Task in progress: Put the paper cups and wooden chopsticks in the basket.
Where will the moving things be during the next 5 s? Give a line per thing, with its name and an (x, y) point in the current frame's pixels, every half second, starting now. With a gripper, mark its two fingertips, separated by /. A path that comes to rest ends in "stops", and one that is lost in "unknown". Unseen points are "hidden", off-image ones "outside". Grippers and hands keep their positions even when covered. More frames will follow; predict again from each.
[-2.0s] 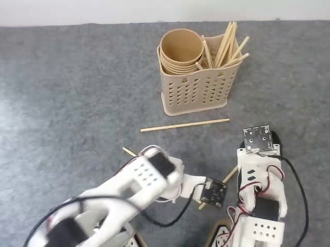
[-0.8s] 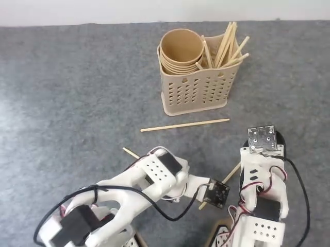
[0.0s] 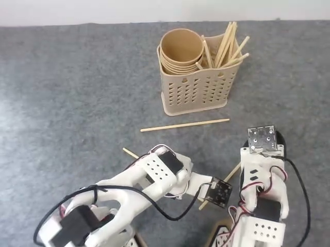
wooden chopstick: (162, 174) (163, 174) (165, 174) (156, 182) (177, 147) (196, 107) (213, 69) (220, 55) (218, 61) stops
left gripper: (167, 171)/(157, 186) (167, 174)/(162, 181) (169, 174)/(166, 178) (163, 183)/(161, 187) (181, 147)/(183, 151) (201, 100)/(204, 103) (219, 53)/(224, 54) (228, 29)/(247, 37) (204, 81)/(231, 95) (179, 116)/(198, 132) (178, 117)/(193, 135)
right gripper: (254, 133)/(275, 130) (254, 133)/(275, 130) (254, 133)/(275, 130) (255, 133)/(276, 130) (257, 134)/(279, 131) (263, 133)/(284, 132) (269, 131)/(290, 134) (272, 131)/(294, 134) (271, 131)/(293, 133) stops

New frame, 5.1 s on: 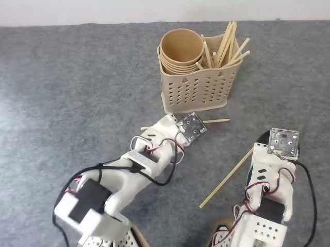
wooden chopstick: (185, 124) (185, 124) (185, 125) (187, 130) (188, 133) hidden hidden (237, 34) (223, 55) (220, 60) (220, 61)
left gripper: (179, 116)/(193, 134) (185, 114)/(200, 130) (190, 117)/(197, 136) (193, 126)/(197, 136) (198, 119)/(200, 124) (207, 88)/(210, 92) (240, 25)/(245, 27) (250, 5)/(255, 7) (234, 16)/(256, 29) (172, 31)/(200, 42) (117, 82)/(145, 87)
right gripper: (270, 130)/(291, 133) (268, 131)/(289, 133) (267, 131)/(289, 133) (267, 131)/(289, 133) (267, 131)/(289, 133) (267, 131)/(289, 133) (267, 131)/(289, 133) (267, 131)/(289, 133) (267, 131)/(289, 133) (260, 131)/(283, 132) (254, 136)/(276, 133)

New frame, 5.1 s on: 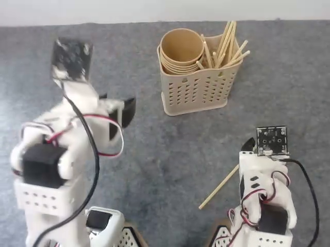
wooden chopstick: (232, 172) (232, 172) (232, 172) (232, 172) (232, 172) (232, 173) (235, 179) (233, 147) (220, 75) (227, 34) (227, 36)
left gripper: (107, 94)/(135, 97) (114, 124)/(139, 127) (104, 143)/(127, 141) (98, 146)/(121, 143) stops
right gripper: (253, 137)/(275, 133) (248, 146)/(270, 138) (241, 155)/(262, 139) (234, 166)/(252, 155) (230, 167)/(247, 177) (228, 169)/(243, 181) (231, 177)/(238, 184) (229, 145)/(232, 148) (212, 65)/(218, 63) (212, 6)/(218, 4) (222, 3)/(228, 4)

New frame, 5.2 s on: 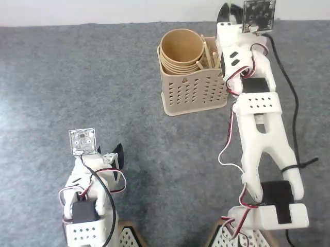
wooden chopstick: (227, 36) (218, 56) stops
left gripper: (98, 146)/(121, 143) (98, 146)/(121, 143) (98, 146)/(121, 143) (98, 146)/(121, 143) (98, 146)/(121, 143) (98, 146)/(121, 143) (108, 153)/(130, 152) (112, 157)/(134, 157) (111, 158)/(128, 159) (110, 159)/(118, 159) (109, 159)/(113, 159)
right gripper: (226, 3)/(232, 4) (217, 16)/(241, 12) (230, 19)/(254, 13) (235, 64)/(258, 59) (239, 93)/(259, 89) (242, 122)/(259, 120) (235, 141)/(255, 139) (231, 159)/(251, 158) (232, 167)/(248, 166) (236, 168)/(245, 167) (238, 168)/(244, 168)

